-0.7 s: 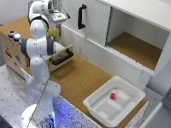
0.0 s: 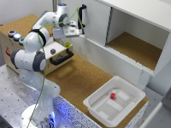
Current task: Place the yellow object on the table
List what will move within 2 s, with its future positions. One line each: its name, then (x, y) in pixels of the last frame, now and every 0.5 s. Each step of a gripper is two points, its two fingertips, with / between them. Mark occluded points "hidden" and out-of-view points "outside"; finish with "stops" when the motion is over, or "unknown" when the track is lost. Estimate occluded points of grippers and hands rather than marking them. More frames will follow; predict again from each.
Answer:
yellow block: (67, 45) (81, 54) (85, 61) (88, 67) (92, 72)
gripper: (69, 41)/(66, 41) (84, 51)/(80, 50) (89, 59)/(86, 58) (91, 64)/(88, 63) (97, 71)/(94, 70)

